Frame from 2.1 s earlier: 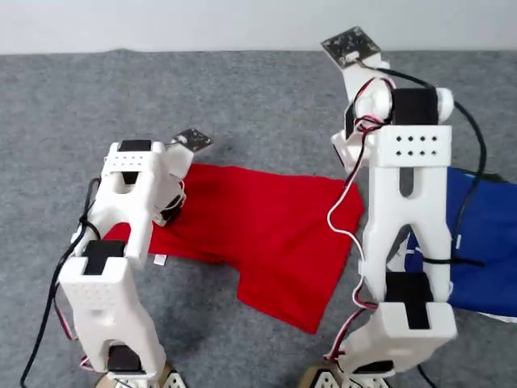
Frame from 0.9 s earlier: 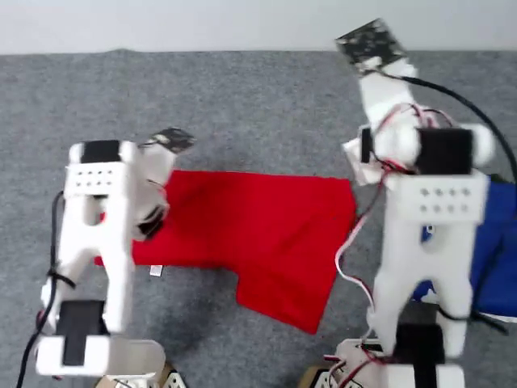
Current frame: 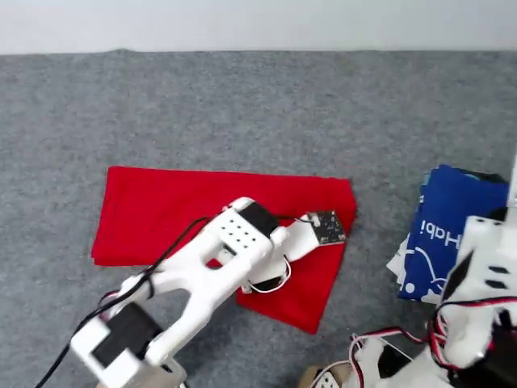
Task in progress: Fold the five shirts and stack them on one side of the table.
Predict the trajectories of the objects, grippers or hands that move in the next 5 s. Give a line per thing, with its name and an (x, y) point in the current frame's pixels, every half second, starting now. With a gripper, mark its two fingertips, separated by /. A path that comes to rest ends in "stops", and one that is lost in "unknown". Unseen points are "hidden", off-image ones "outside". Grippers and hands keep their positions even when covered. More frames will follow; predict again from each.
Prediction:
red shirt: (238, 233) (238, 233) (237, 236) (237, 236) (237, 236) (237, 236) (237, 236) (237, 236) (236, 234) (235, 231) (225, 220)
left gripper: (250, 284)/(256, 290) (246, 295)/(251, 302) (241, 299)/(246, 306) (234, 308)/(240, 314) (240, 299)/(245, 306) (263, 312)/(267, 321) (272, 317)/(274, 335) (273, 316)/(276, 327) (277, 309)/(281, 317) (283, 301)/(286, 307) (276, 246)/(281, 252)
right gripper: (451, 303)/(464, 308) (432, 324)/(445, 330) stops

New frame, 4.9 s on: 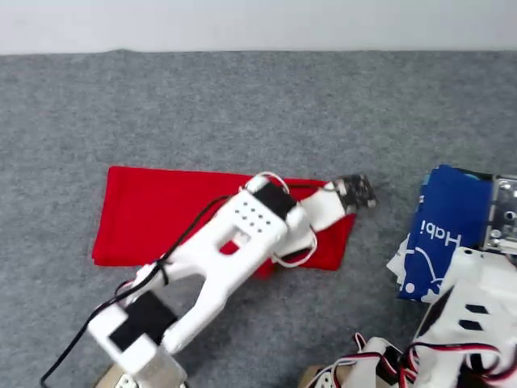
left gripper: (279, 252)/(284, 258) (267, 229)/(273, 234) (254, 210)/(260, 214) (262, 220)/(270, 225) (244, 234)/(251, 239) (236, 236)/(243, 241) (234, 235)/(241, 240) (236, 232)/(243, 237) (227, 222)/(234, 225) (171, 209)/(185, 211) (117, 210)/(144, 211)

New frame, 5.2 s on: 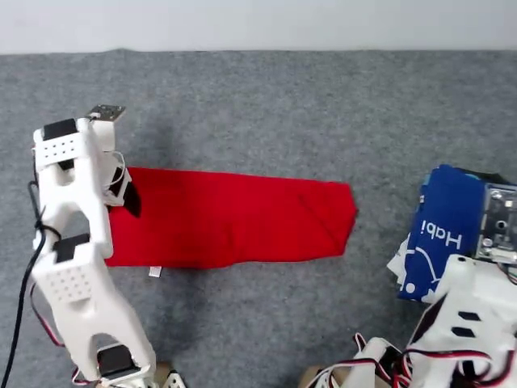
red shirt: (223, 218) (209, 216) (200, 215) (212, 215) (223, 214) (229, 214) (230, 215) (231, 218) (232, 223) stops
left gripper: (105, 216)/(138, 217) (101, 214)/(120, 214) (109, 211)/(116, 211) (160, 207)/(167, 208) (211, 204)/(218, 206) (231, 193)/(238, 195) (231, 177)/(238, 179) (231, 211)/(238, 214) (233, 238)/(241, 242) (242, 224)/(255, 228) (251, 193)/(269, 197)
right gripper: (424, 330)/(438, 335) (424, 330)/(437, 335) (423, 330)/(437, 335) (423, 330)/(437, 335) (423, 330)/(437, 335) (419, 335)/(432, 341) (411, 343)/(425, 349) stops

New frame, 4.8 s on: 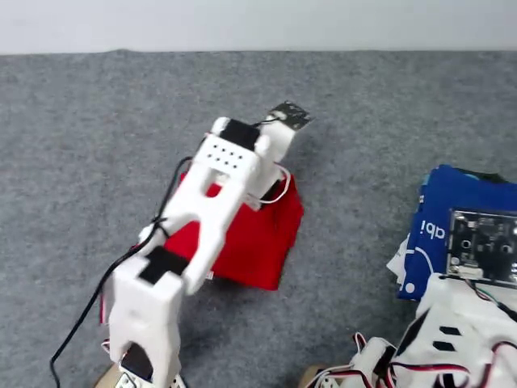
red shirt: (231, 227) (231, 227) (231, 227) (231, 227) (231, 227) (231, 227) (232, 226) (233, 226) (238, 218) stops
left gripper: (251, 206)/(270, 210) (250, 174)/(268, 177) (157, 174)/(177, 174) (72, 209)/(90, 203) (41, 232)/(58, 225) (36, 236)/(52, 228) (40, 241)/(55, 234) (44, 247)/(58, 240) stops
right gripper: (409, 347)/(422, 352) (410, 339)/(423, 344) (397, 266)/(412, 269) (319, 212)/(338, 210) (271, 197)/(295, 192) (266, 194)/(290, 189) (273, 193)/(289, 190) (280, 192)/(289, 190) (286, 178)/(294, 176) (289, 174)/(301, 172) (278, 206)/(289, 202)

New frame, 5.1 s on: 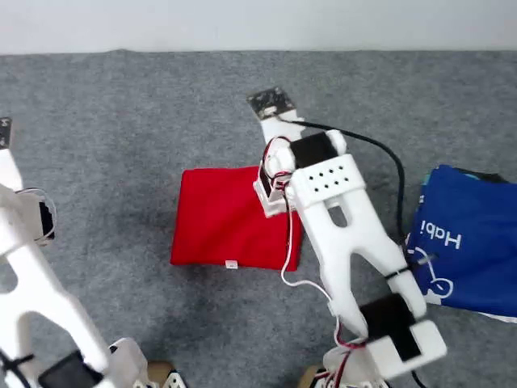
red shirt: (241, 217) (242, 219) (243, 217) (244, 215) (244, 215) (244, 215) (244, 215) (297, 204) (315, 196) (309, 191) (306, 188)
right gripper: (275, 214)/(285, 210) (286, 259)/(294, 255) (282, 227)/(291, 224) (279, 195)/(288, 192) (274, 193)/(284, 191) (270, 199)/(280, 196) (265, 205)/(276, 202) (321, 190)/(331, 186) (334, 174)/(345, 169) (319, 156)/(332, 152) (301, 162)/(323, 162)

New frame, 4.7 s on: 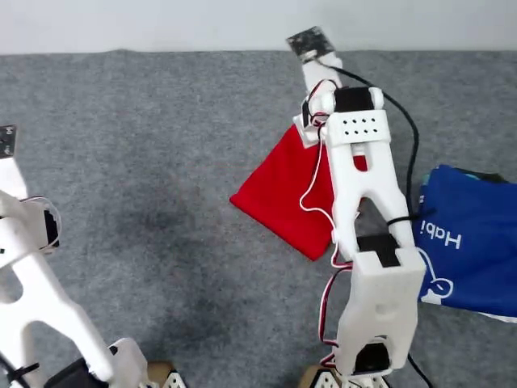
red shirt: (306, 188) (306, 188) (306, 188) (308, 185) (316, 187) (352, 186) (427, 194) (464, 218) (465, 224) (466, 231) (467, 237)
right gripper: (313, 150)/(327, 145) (294, 171)/(320, 173) (293, 189)/(317, 192) (298, 191)/(311, 194) (313, 193)/(322, 194) (345, 191)/(353, 191) (418, 211)/(427, 212) (463, 236)/(471, 237) (454, 246)/(462, 247) (445, 256)/(454, 256) (435, 266)/(445, 266)

